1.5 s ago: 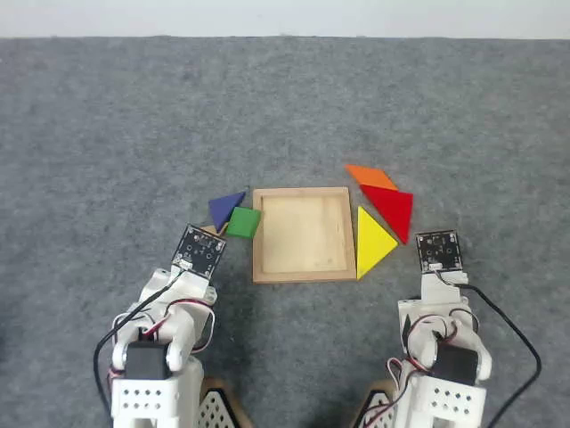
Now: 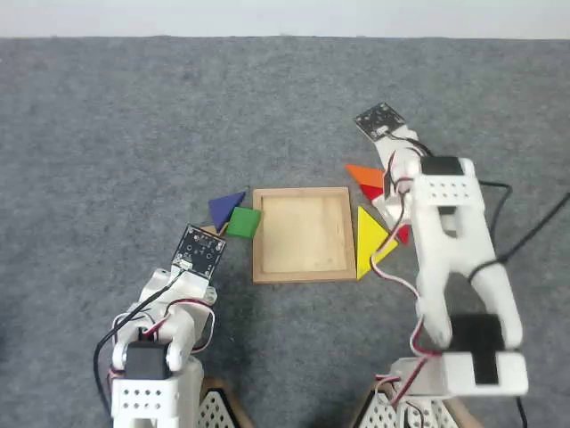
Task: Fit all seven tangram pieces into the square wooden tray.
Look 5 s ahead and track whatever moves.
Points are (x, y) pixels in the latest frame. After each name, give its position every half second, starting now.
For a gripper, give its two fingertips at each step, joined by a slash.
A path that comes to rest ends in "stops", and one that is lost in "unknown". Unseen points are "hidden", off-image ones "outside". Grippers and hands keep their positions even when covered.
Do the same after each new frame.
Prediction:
red triangle: (393, 208) (393, 208) (393, 208) (393, 208) (391, 207) (390, 206) (400, 211) (418, 219) (436, 227) (443, 232) (442, 234)
right gripper: (393, 195)/(401, 190) (387, 208)/(405, 193) (404, 205)/(428, 186) (387, 208)/(416, 186) (380, 211)/(411, 189) (378, 214)/(409, 192) (387, 217)/(419, 200) (404, 220)/(437, 211) (421, 223)/(455, 222) (427, 227)/(462, 229) (426, 229)/(462, 230)

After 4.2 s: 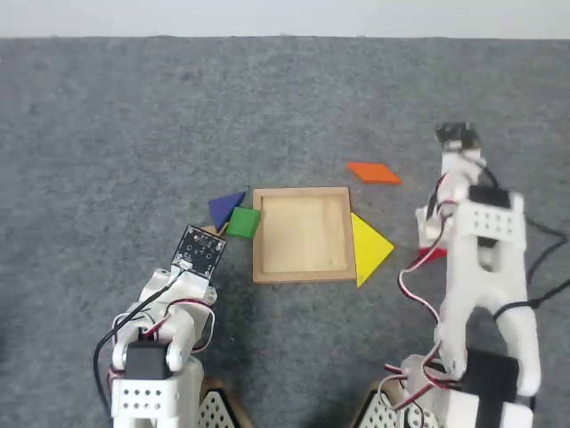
right gripper: (427, 225)/(462, 226) (427, 229)/(462, 231) (426, 229)/(461, 229) (426, 229)/(465, 229) (411, 210)/(447, 204) (419, 218)/(453, 216) (428, 227)/(463, 227) (433, 227)/(468, 229) (437, 227)/(473, 231) (440, 226)/(476, 230) (439, 218)/(476, 220)

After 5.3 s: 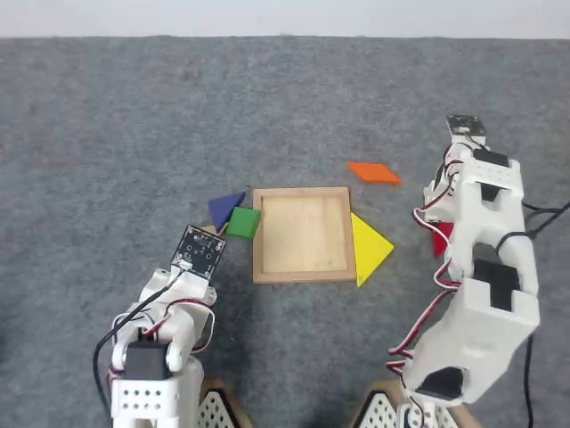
red triangle: (448, 220) (444, 215) (440, 211) (439, 209) (438, 208) (436, 207) (431, 208) (426, 213) (383, 222) (308, 228) (284, 234)
right gripper: (438, 213)/(476, 214) (430, 215)/(469, 213) (426, 215)/(465, 212) (426, 215)/(465, 210) (426, 213)/(465, 207) (423, 212)/(459, 198) (418, 213)/(453, 199) (414, 214)/(450, 207) (373, 221)/(409, 215) (299, 230)/(334, 221) (274, 236)/(310, 228)

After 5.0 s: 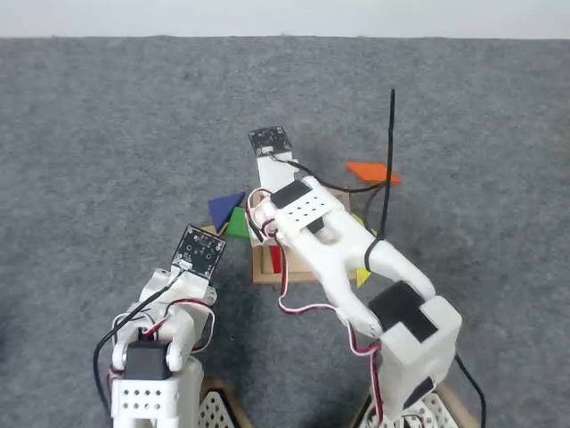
red triangle: (284, 234) (290, 232) (307, 226) (275, 237) (273, 238) (271, 238) (272, 238) (273, 238) (271, 238) stops
right gripper: (274, 236)/(310, 228) (280, 233)/(315, 227) (296, 226)/(331, 221) (266, 241)/(303, 229) (263, 242)/(300, 229) (259, 244)/(298, 229) (267, 239)/(307, 224) (300, 222)/(333, 212) (316, 225)/(339, 218) (325, 234)/(339, 229) (343, 223)/(351, 220)

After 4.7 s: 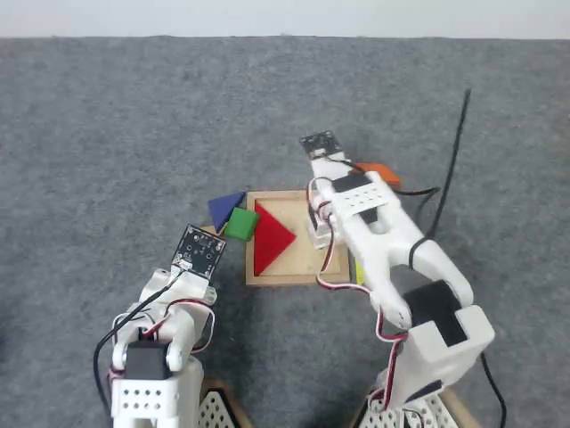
yellow triangle: (368, 249) (368, 249) (368, 249) (370, 249) (376, 251) (385, 263) (388, 277) (388, 276) (393, 249) (394, 235) (393, 235)
right gripper: (329, 237)/(339, 234) (351, 222)/(358, 218) (364, 237)/(371, 234) (359, 249)/(367, 246) (365, 252)/(372, 250) (377, 251)/(384, 249) (384, 262)/(391, 260) (389, 290)/(396, 287) (395, 261)/(402, 258) (385, 233)/(400, 231) (376, 235)/(409, 233)

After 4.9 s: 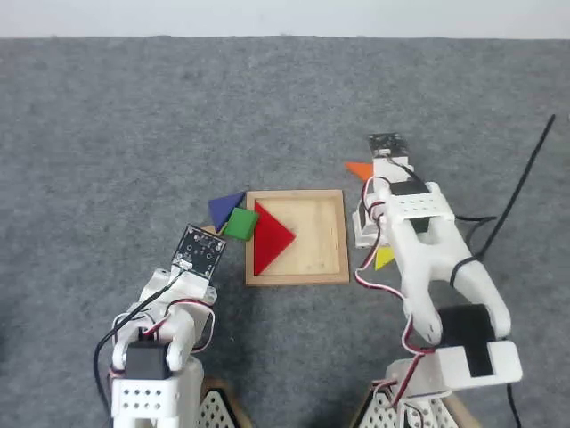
right gripper: (376, 235)/(408, 233) (376, 237)/(415, 235) (378, 236)/(417, 230) (381, 235)/(419, 225) (383, 234)/(421, 220) (384, 233)/(422, 220) (385, 230)/(423, 220) (386, 231)/(423, 224) (385, 238)/(423, 233) stops

